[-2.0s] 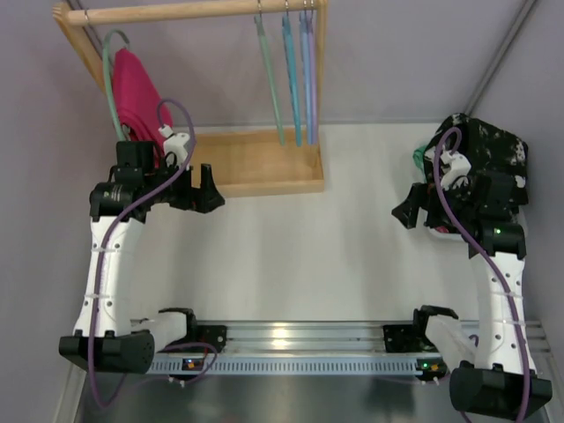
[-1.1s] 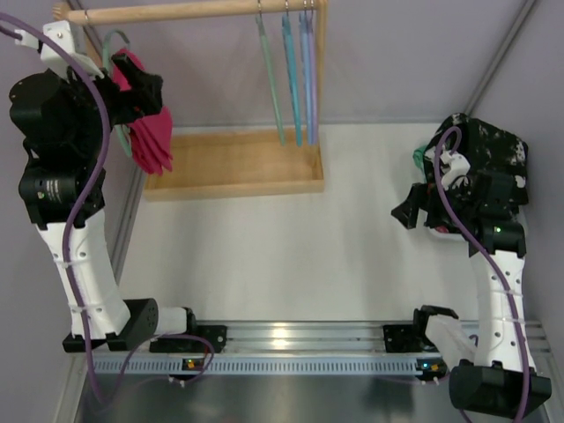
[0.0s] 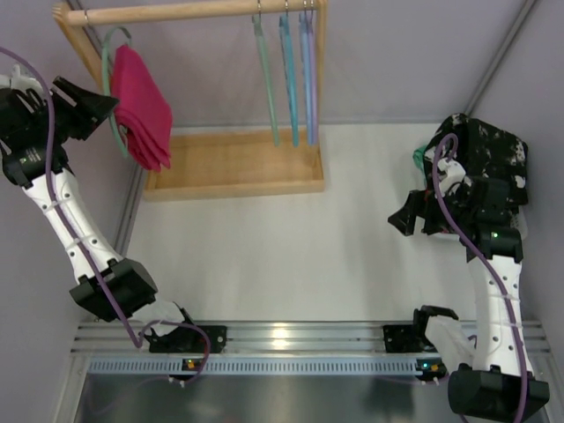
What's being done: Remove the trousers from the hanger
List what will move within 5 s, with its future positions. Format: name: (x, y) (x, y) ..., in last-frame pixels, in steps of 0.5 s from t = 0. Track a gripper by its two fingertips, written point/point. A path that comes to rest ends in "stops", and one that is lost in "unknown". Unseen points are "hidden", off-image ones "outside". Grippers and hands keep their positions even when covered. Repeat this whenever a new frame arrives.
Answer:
pink trousers: (143, 109) (149, 123) (154, 120) (152, 118) (149, 118) (142, 112) (154, 102) (182, 125) (181, 160) (193, 187) (186, 182)
green plastic hanger: (115, 86) (122, 89) (136, 86) (130, 88) (124, 89) (118, 86) (131, 81) (152, 107) (157, 138) (162, 152) (158, 147)
robot's left gripper: (104, 113)/(117, 102) (115, 86)/(119, 81) (137, 79)/(138, 74) (139, 76)/(140, 69) (136, 72)/(136, 65) (130, 70)/(129, 69) (144, 49)/(143, 47) (167, 93)/(166, 92) (167, 114)/(166, 112) (172, 124)/(170, 122) (167, 116)/(166, 114)
robot's right gripper: (389, 218)/(416, 214) (389, 219)/(415, 215) (389, 218)/(415, 215) (390, 218)/(416, 215) (390, 217)/(416, 214) (389, 218)/(415, 215) (391, 215)/(418, 209) (397, 179)/(426, 162) (303, 154)/(330, 125) (209, 198)/(234, 166) (185, 201)/(204, 179)

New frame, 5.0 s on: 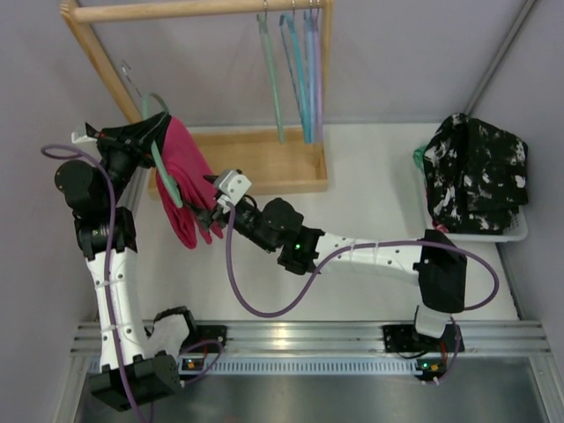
pink trousers: (186, 182) (187, 179) (191, 180) (196, 187) (207, 191) (211, 147) (290, 73) (416, 134) (509, 202) (507, 184) (491, 155)
green plastic hanger: (158, 146) (159, 148) (162, 153) (170, 160) (184, 182) (188, 199) (189, 208) (192, 200) (194, 192) (193, 190) (188, 181)
robot's left gripper: (167, 115)/(166, 113) (167, 115)/(166, 113) (172, 123)/(171, 121) (179, 132)/(178, 130) (193, 159)/(192, 157) (198, 178)/(198, 176) (203, 188)/(202, 186) (209, 181)/(209, 180) (212, 175)/(212, 174) (211, 174)/(211, 173) (208, 169)/(208, 168)
robot's right gripper: (184, 199)/(203, 178) (180, 190)/(194, 175) (182, 178)/(187, 173) (195, 172)/(197, 170) (205, 152)/(207, 151) (219, 95)/(221, 94) (331, 9)/(335, 8) (546, 67)/(550, 68) outside outside (506, 105)/(508, 105)

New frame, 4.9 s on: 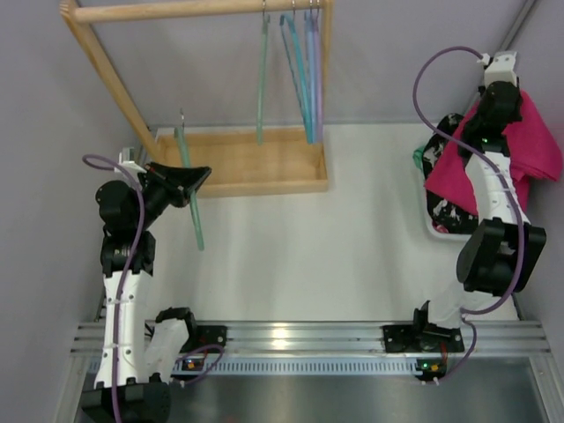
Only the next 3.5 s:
pink trousers: (493, 154) (481, 159) stops
green plastic hanger: (189, 183) (180, 163) (184, 136) (217, 99) (232, 77) (244, 76) (253, 76) (247, 79)
robot's left gripper: (209, 171)/(209, 169) (202, 156)/(203, 155) (202, 133)/(203, 132) (239, 96)/(240, 95) (249, 62)/(250, 60) (258, 69)/(258, 68) (246, 88)/(252, 73) (195, 118)/(215, 111)
robot's right gripper: (519, 100)/(521, 101) (474, 117)/(494, 118) (468, 123)/(509, 124) (466, 117)/(510, 119) (459, 116)/(502, 118) (452, 119)/(493, 121) (451, 124)/(493, 126) (435, 141)/(474, 140)

